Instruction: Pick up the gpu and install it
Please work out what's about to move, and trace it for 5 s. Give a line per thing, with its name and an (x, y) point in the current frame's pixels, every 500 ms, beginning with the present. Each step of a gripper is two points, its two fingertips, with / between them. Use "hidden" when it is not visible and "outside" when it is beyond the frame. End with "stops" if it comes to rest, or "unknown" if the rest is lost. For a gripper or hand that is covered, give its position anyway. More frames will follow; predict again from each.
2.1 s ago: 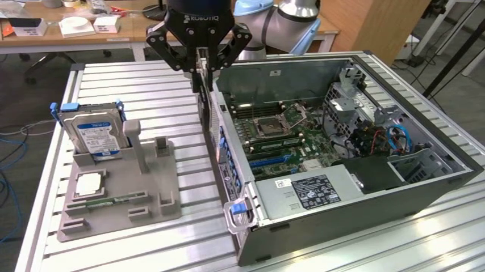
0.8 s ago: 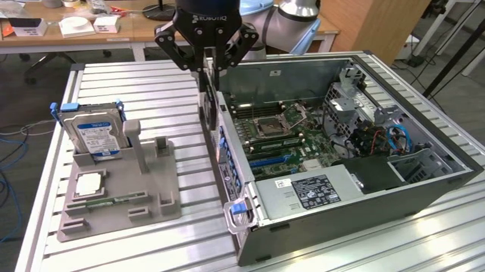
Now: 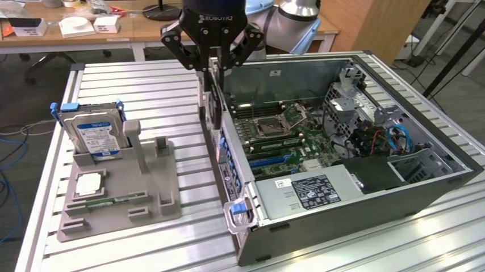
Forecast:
graphics card: (215, 97) (218, 97) (221, 97) (224, 97) (227, 96) (230, 96) (233, 95) (236, 95) (240, 94) (244, 93) (248, 93)
gripper: (219, 88)/(209, 89) (222, 88)/(211, 89) (224, 87)/(214, 88) (227, 87)/(217, 88) (230, 87)/(220, 88) (233, 87)/(223, 87) (236, 86)/(226, 87) (240, 86)/(230, 87) (243, 85)/(234, 86) (248, 85)/(238, 86) (252, 85)/(242, 85)

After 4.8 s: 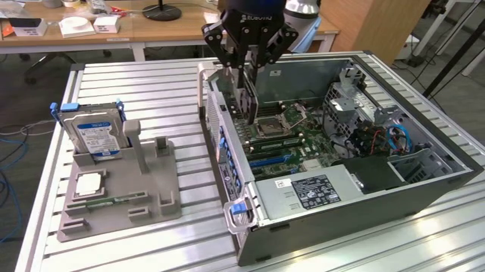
graphics card: (247, 93) (251, 92) (254, 92) (258, 92) (261, 91) (265, 90) (269, 89) (273, 89) (277, 88) (281, 87) (285, 86)
gripper: (250, 85)/(241, 86) (254, 84)/(245, 85) (258, 84)/(249, 85) (262, 84)/(253, 84) (266, 83)/(256, 84) (269, 83)/(260, 84) (273, 83)/(264, 83) (276, 82)/(267, 83) (280, 82)/(272, 83) (285, 82)/(276, 82) (289, 81)/(280, 82)

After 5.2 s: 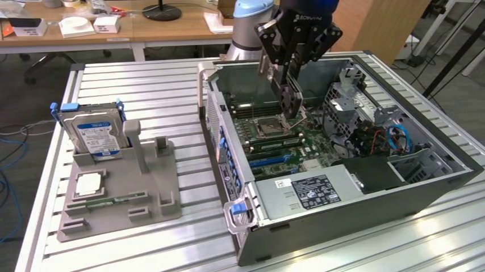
graphics card: (286, 86) (291, 85) (295, 85) (299, 84) (303, 83) (306, 83) (309, 82) stops
gripper: (291, 81)/(282, 82) (295, 81)/(286, 81) (299, 80)/(291, 81) (303, 80)/(295, 81) (307, 80)/(299, 80) (310, 79)/(302, 80) (312, 79)/(304, 80) (313, 79)/(304, 80) (314, 79)/(306, 80) stops

